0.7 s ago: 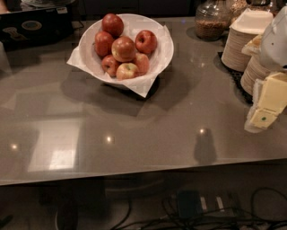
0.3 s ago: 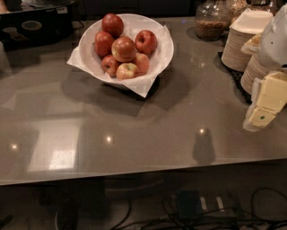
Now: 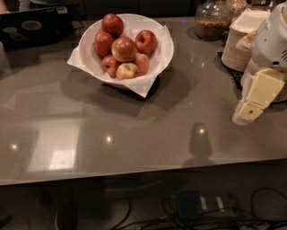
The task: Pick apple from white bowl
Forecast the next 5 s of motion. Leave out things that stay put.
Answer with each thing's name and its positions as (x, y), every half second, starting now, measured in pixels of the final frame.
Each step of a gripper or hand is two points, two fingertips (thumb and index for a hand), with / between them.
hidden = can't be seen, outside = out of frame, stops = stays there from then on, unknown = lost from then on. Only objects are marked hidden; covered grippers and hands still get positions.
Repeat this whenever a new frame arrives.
robot gripper: (239, 122)/(236, 46) (210, 105)/(219, 38) (185, 91)/(200, 31) (164, 80)/(182, 27) (146, 71)/(165, 23) (135, 66)/(155, 22) (125, 61)/(145, 22) (117, 63)/(135, 29) (115, 64)/(131, 33) (113, 64)/(129, 36) (113, 65)/(128, 38)
person's hand: outside outside outside (60, 11)/(72, 17) (72, 23)/(77, 25) stops

